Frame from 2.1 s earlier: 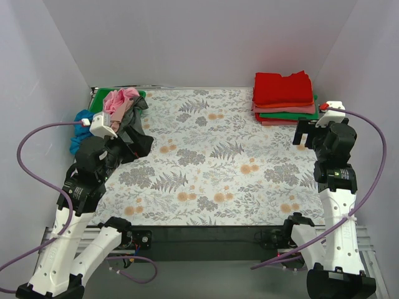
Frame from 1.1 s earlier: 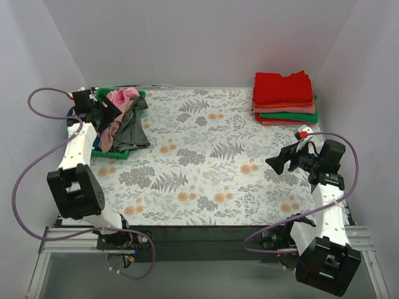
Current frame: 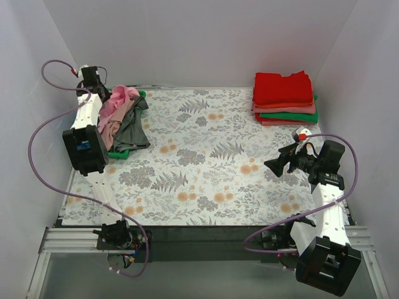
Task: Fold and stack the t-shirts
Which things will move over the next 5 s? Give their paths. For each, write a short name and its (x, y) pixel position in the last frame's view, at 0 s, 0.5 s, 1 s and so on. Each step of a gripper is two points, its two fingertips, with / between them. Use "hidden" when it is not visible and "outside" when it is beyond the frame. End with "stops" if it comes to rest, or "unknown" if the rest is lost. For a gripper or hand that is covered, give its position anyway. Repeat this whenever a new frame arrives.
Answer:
pink t-shirt: (115, 105) (99, 91) (118, 59) (166, 53) (191, 162) (200, 173) (201, 173) (201, 173) (201, 173) (207, 165) (210, 146)
robot's left gripper: (107, 95)/(107, 95) (76, 37)/(76, 37) outside outside (210, 130)/(211, 126) (186, 151)/(197, 141) (164, 183)/(171, 169) (160, 180)/(167, 166) (163, 172)/(164, 168) (160, 144)/(160, 144) (143, 122)/(143, 122)
robot's right gripper: (265, 161)/(279, 149) (266, 161)/(280, 149) (267, 161)/(280, 149) (269, 160)/(283, 148) (270, 162)/(285, 148) (240, 169)/(245, 151) (229, 158)/(238, 143) (233, 145)/(246, 139) (234, 145)/(236, 145) (250, 116)/(250, 116) (278, 106)/(278, 106)

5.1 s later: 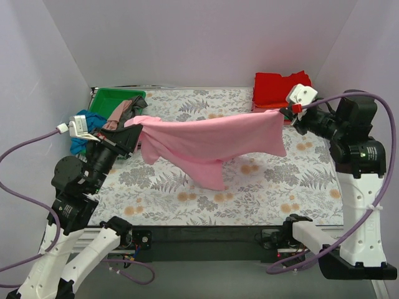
pink t-shirt: (210, 142) (224, 152) (232, 113) (227, 138) (223, 163) stops
robot's left gripper: (142, 122)/(142, 122) (141, 120)/(141, 120) (177, 82)/(177, 82) (163, 163)/(168, 150) (168, 171)/(173, 157) (171, 168)/(181, 159) (164, 173)/(177, 172) (168, 176)/(178, 178) (172, 178)/(175, 178) (174, 176)/(174, 176) (171, 177)/(177, 178)
robot's right gripper: (280, 107)/(280, 107) (288, 99)/(288, 99) (301, 55)/(301, 55) (255, 179)/(255, 175) (254, 193)/(258, 170) (241, 181)/(245, 169) (238, 170)/(244, 160) (237, 171)/(243, 162) (236, 172)/(239, 167) (237, 168)/(237, 168) (238, 167)/(238, 167)

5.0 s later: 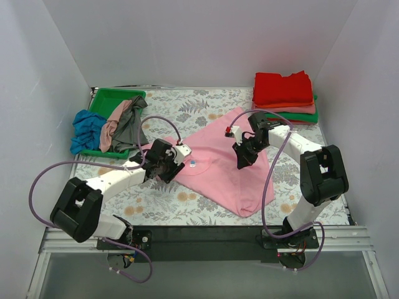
pink t-shirt: (223, 163) (223, 163) (233, 153) (252, 138) (251, 137) (228, 160) (212, 175) (212, 175) (212, 175) (213, 174) (216, 171)
robot's left gripper: (171, 177)/(177, 178) (170, 174)/(170, 174) (183, 156)/(183, 156) (199, 147)/(199, 147) (186, 158)/(186, 158) (167, 167)/(167, 167) (152, 173)/(150, 156) (190, 204)/(198, 194) (204, 215)/(214, 210) (200, 210)/(209, 206) (191, 193)/(201, 187)
robot's right gripper: (238, 167)/(238, 167) (238, 167)/(238, 167) (254, 130)/(254, 130) (309, 75)/(309, 75) (309, 38)/(309, 38) (185, 91)/(187, 84) (198, 120)/(204, 99) (263, 154)/(272, 145) (265, 164)/(272, 160) (269, 162)/(269, 162) (276, 116)/(287, 110)

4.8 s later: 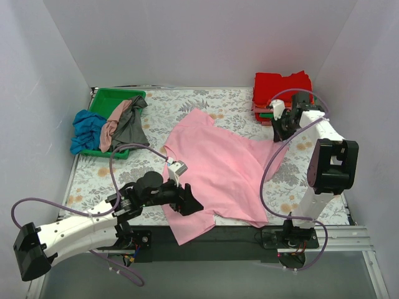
pink t-shirt: (215, 173) (216, 171) (216, 171) (216, 170) (213, 169) (208, 168) stops
robot's left gripper: (196, 205)/(205, 201) (183, 191)/(195, 181) (175, 205)/(185, 191) (173, 204)/(182, 190) (171, 198)/(180, 184) (172, 174)/(184, 160) (177, 120)/(184, 110) (182, 112)/(188, 109) (187, 110)/(193, 108) (192, 111)/(192, 111) (192, 111)/(192, 111)
robot's right gripper: (275, 140)/(275, 140) (274, 138)/(284, 130) (269, 187)/(275, 178) (264, 193)/(269, 186) (235, 171)/(236, 170) (259, 152)/(266, 146) (270, 144)/(278, 141) (264, 152)/(271, 149) (263, 152)/(269, 148) (269, 151)/(276, 147) (275, 151)/(284, 148)

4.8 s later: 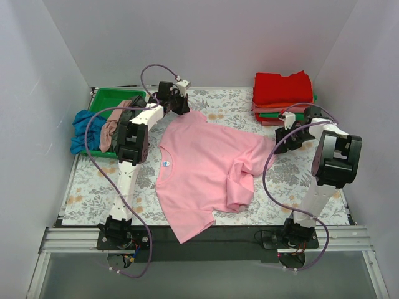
pink t-shirt: (207, 168) (207, 168) (207, 157) (208, 128) (211, 131) (214, 176) (210, 180) (209, 170) (209, 171) (209, 173) (210, 175)
robot's left gripper: (192, 111)/(192, 111) (191, 111)/(191, 111) (177, 99)/(177, 99) (141, 65)/(141, 65) (84, 74)/(84, 74) (155, 86)/(155, 86) (166, 113)/(166, 113) (166, 105)/(166, 105) (167, 111)/(167, 111) (166, 121)/(166, 121) (165, 126)/(165, 126)
robot's right gripper: (274, 153)/(283, 149) (278, 147)/(279, 147) (287, 123)/(287, 123) (351, 66)/(351, 66) outside (301, 103)/(301, 103) (269, 122)/(269, 122) (267, 109)/(267, 109) (267, 119)/(267, 119) (269, 119)/(269, 119) (272, 121)/(272, 121)

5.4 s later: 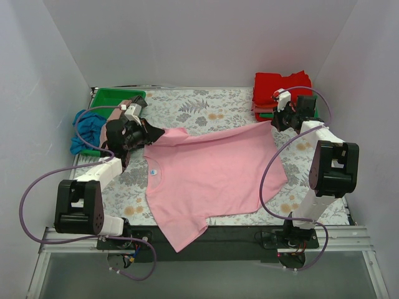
robot's left gripper: (166, 130)/(166, 130) (166, 140)/(166, 140) (170, 147)/(170, 147) (174, 156)/(174, 156) (176, 170)/(180, 164) (178, 159)/(185, 151) (192, 166)/(194, 164) (195, 170)/(200, 167) (177, 154)/(189, 142) (189, 216)/(201, 208) (172, 246)/(181, 245)
robot's right gripper: (273, 122)/(273, 122) (273, 125)/(273, 125) (273, 130)/(273, 130) (275, 138)/(287, 131) (272, 144)/(285, 137) (277, 145)/(290, 139) (279, 146)/(291, 141) (280, 147)/(292, 142) (275, 172)/(281, 160) (263, 183)/(261, 168) (262, 179)/(264, 167)

